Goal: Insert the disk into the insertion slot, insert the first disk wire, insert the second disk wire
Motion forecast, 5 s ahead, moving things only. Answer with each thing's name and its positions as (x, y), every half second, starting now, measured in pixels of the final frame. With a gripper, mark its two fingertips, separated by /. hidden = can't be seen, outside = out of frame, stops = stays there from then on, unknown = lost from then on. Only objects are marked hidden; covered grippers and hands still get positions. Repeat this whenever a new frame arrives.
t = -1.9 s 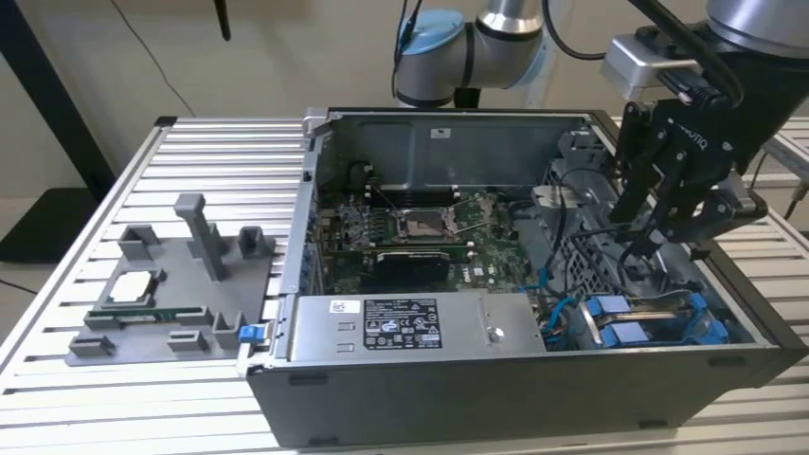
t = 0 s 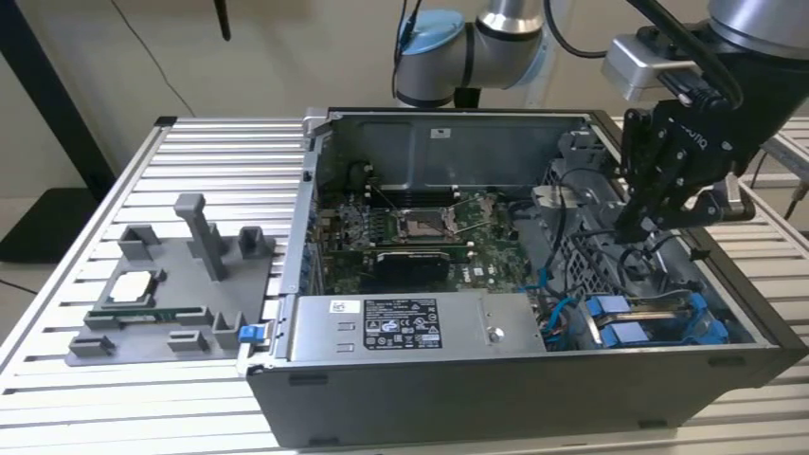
black disk wire: (600, 234) (607, 236) (613, 239) (619, 241) (625, 244) (628, 246) (631, 248) stops
gripper: (628, 235)/(628, 235) (642, 239)/(642, 239) (660, 245)/(660, 245) (672, 255)/(672, 255) (675, 267)/(675, 267) (675, 279)/(675, 279) (673, 285)/(673, 285) (672, 288)/(672, 288) stops

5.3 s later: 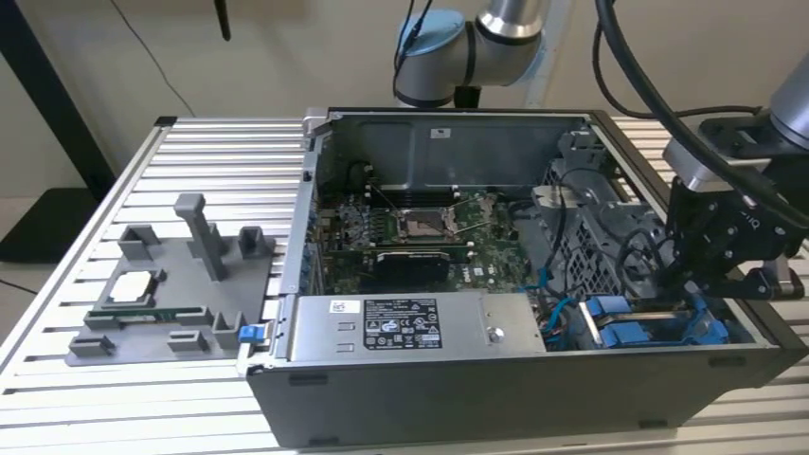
gripper: (671, 293)/(671, 293) (671, 293)/(671, 293) (672, 292)/(672, 292) (673, 293)/(673, 293) (673, 294)/(673, 294) (674, 293)/(674, 293) (675, 293)/(675, 293) (676, 294)/(676, 294) (673, 296)/(673, 296) (669, 301)/(669, 301) (660, 278)/(686, 321)

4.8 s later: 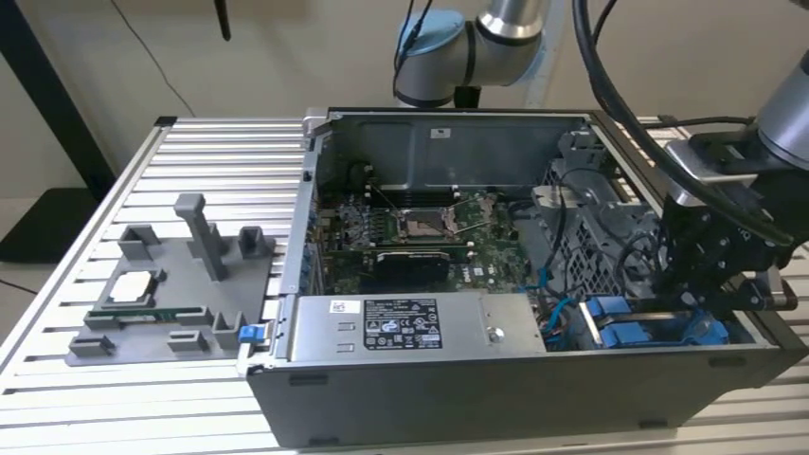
black disk wire: (636, 255) (636, 253) (643, 251) (649, 249) stops
gripper: (668, 303)/(668, 303) (656, 253)/(705, 332) (667, 238)/(720, 317) (676, 224)/(732, 304) (678, 218)/(734, 297) (679, 211)/(733, 288) (679, 206)/(732, 283) (682, 206)/(736, 283) (683, 208)/(739, 285) (700, 254)/(700, 254) (699, 253)/(699, 253)

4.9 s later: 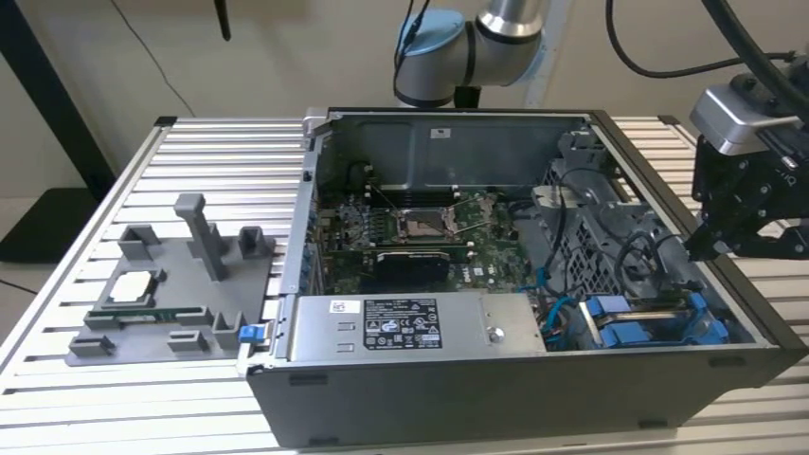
black disk wire: (652, 246) (650, 245) (644, 244) (635, 244) (628, 245) stops
gripper: (699, 253)/(699, 253) (697, 252)/(697, 252) (686, 248)/(686, 248) (671, 247)/(671, 247) (650, 248)/(650, 248) (647, 253)/(647, 253) (655, 268)/(655, 268) (652, 275)/(652, 275) stops

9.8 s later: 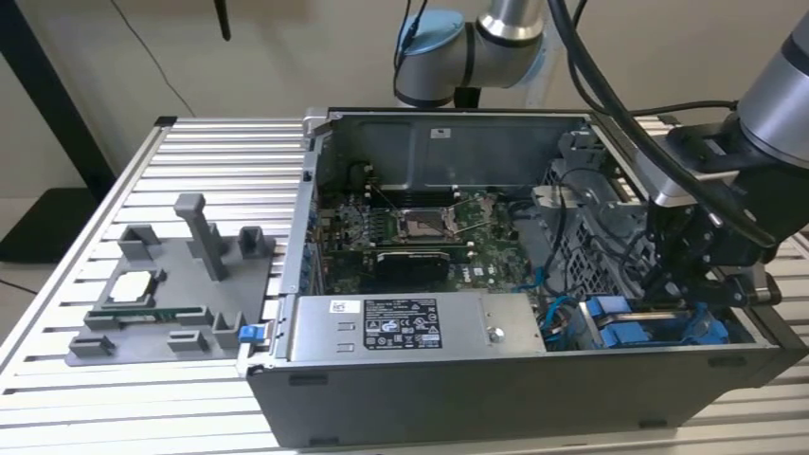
gripper: (654, 293)/(654, 293) (655, 294)/(655, 294) (653, 299)/(653, 299) (636, 254)/(683, 335) (644, 241)/(693, 322) (653, 226)/(705, 308) (659, 216)/(714, 299) (660, 215)/(714, 298) (660, 215)/(714, 298) (660, 215)/(714, 298) (664, 208)/(721, 291)

